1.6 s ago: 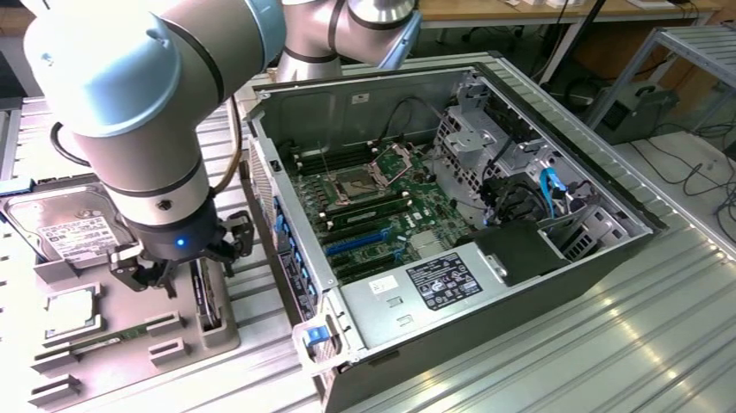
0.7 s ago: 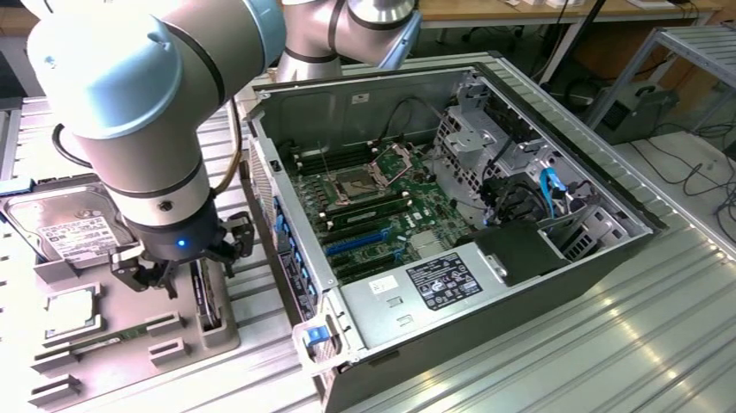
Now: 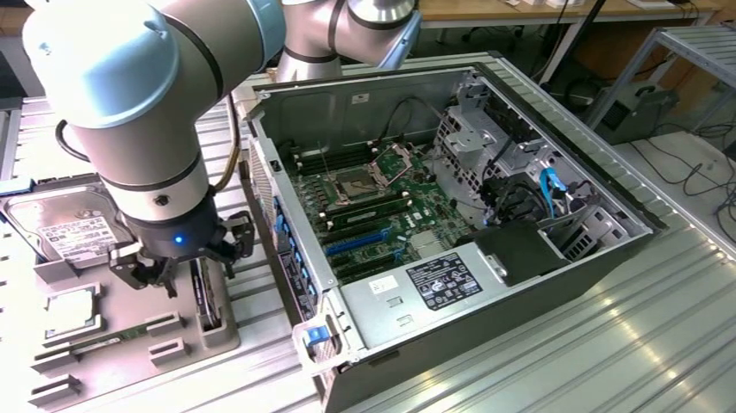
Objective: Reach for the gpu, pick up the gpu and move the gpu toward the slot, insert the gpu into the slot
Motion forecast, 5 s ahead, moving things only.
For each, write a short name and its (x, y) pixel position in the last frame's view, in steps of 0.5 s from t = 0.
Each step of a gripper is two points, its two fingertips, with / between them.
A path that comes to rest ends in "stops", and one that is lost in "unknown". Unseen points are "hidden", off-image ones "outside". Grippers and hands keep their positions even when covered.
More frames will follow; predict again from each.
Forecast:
black graphics card: (202, 283) (202, 283) (202, 283) (203, 283) (204, 283) (204, 283) (204, 282) (201, 278) (199, 274) (197, 270) (194, 263)
gripper: (228, 274)/(176, 290) (223, 276)/(183, 289) (218, 278)/(188, 287) (217, 277)/(189, 286) (211, 279)/(196, 284) (211, 279)/(196, 284) (210, 277)/(195, 282) (209, 272)/(193, 277) (207, 268)/(191, 272) (206, 264)/(190, 268) (205, 259)/(188, 264)

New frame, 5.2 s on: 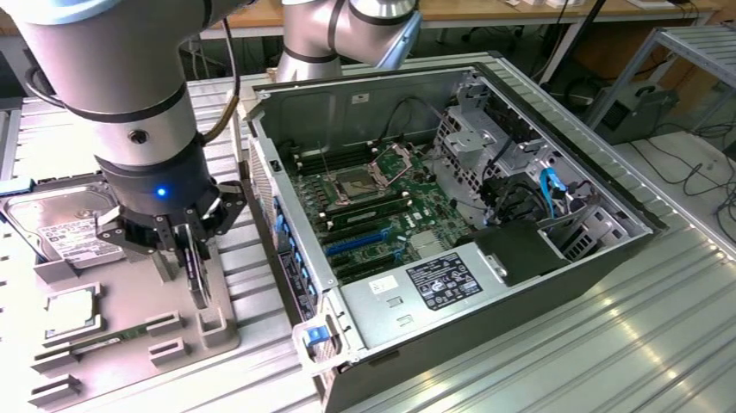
black graphics card: (193, 260) (192, 258) (190, 256) (190, 254) (183, 234) (176, 215) (167, 191) (156, 164) (151, 151) (151, 151) (158, 151)
gripper: (204, 256)/(187, 261) (203, 253)/(186, 257) (202, 250)/(185, 255) (201, 248)/(184, 253) (201, 246)/(183, 251) (198, 238)/(180, 243) (188, 208)/(166, 213) (173, 165)/(148, 170) (171, 157)/(145, 162) stops

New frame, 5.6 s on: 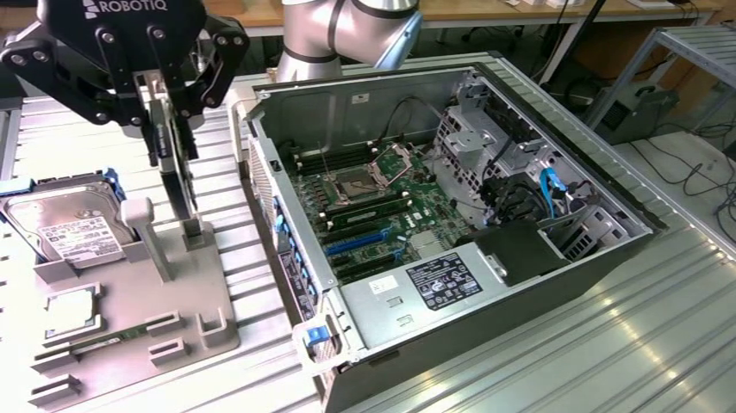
black graphics card: (171, 149) (178, 148) (184, 146) (190, 145) (196, 144) (202, 143) (209, 142) (216, 141) (225, 140) (235, 139) (242, 138)
gripper: (187, 154)/(162, 159) (195, 153)/(170, 158) (200, 152)/(176, 157) (206, 151)/(181, 156) (210, 151)/(186, 155) (215, 150)/(192, 154) (221, 149)/(198, 153) (228, 148)/(204, 152) (235, 147)/(212, 151) (243, 145)/(221, 149) (250, 144)/(228, 148)

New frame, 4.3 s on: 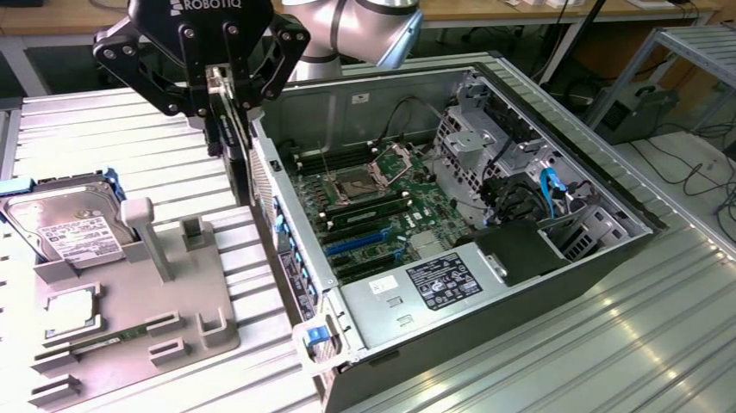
black graphics card: (232, 139) (239, 138) (246, 137) (257, 137) (269, 135) (280, 134) (287, 132) (291, 132) (296, 132) (302, 131) (307, 130)
gripper: (239, 146)/(217, 150) (247, 144)/(225, 149) (255, 143)/(233, 147) (264, 142)/(242, 146) (274, 140)/(253, 144) (283, 138)/(263, 142) (289, 137)/(268, 141) (293, 134)/(273, 138) (297, 134)/(277, 138) (302, 133)/(282, 137) (307, 132)/(287, 136)

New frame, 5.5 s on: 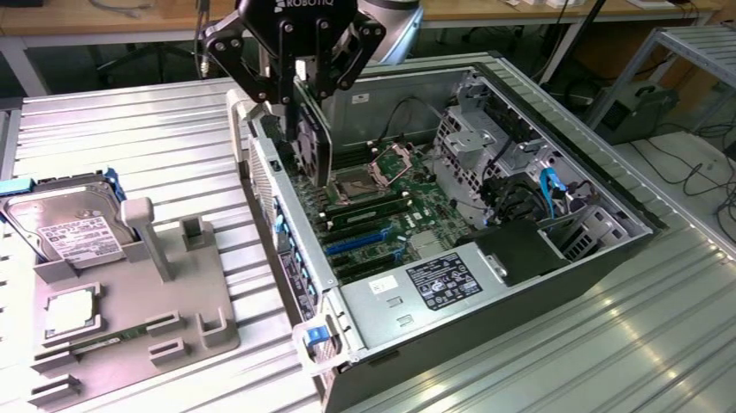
black graphics card: (311, 130) (317, 129) (323, 128) (329, 128) (338, 127) (343, 127) (347, 126) (350, 125) (354, 125) (357, 124) (361, 124)
gripper: (311, 132)/(292, 135) (317, 131)/(298, 134) (322, 130)/(303, 134) (326, 129)/(307, 133) (335, 128)/(317, 131) (340, 127)/(322, 131) (344, 127)/(326, 130) (346, 126)/(328, 130) (349, 126)/(331, 129) (353, 125)/(336, 129) (357, 125)/(340, 128)

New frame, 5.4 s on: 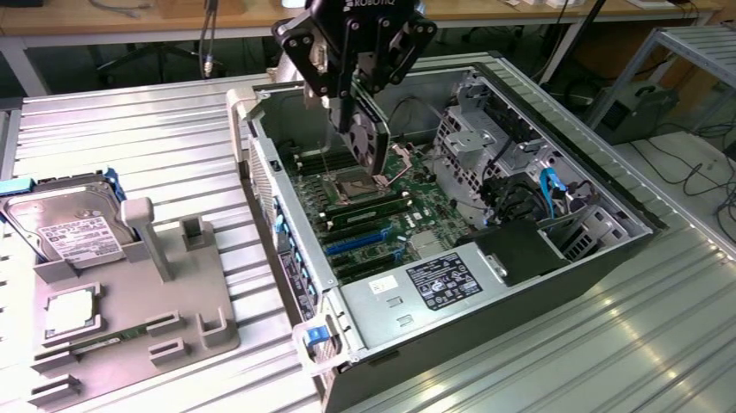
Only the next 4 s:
black graphics card: (363, 124) (369, 123) (374, 123) (379, 122) (384, 122) (389, 121) (394, 121) (398, 120) (403, 120)
gripper: (360, 124)/(342, 128) (364, 124)/(347, 127) (368, 123)/(351, 127) (372, 122)/(355, 126) (377, 122)/(360, 125) (382, 121)/(366, 124) (388, 120)/(372, 124) (395, 119)/(379, 123) (397, 117)/(382, 121)

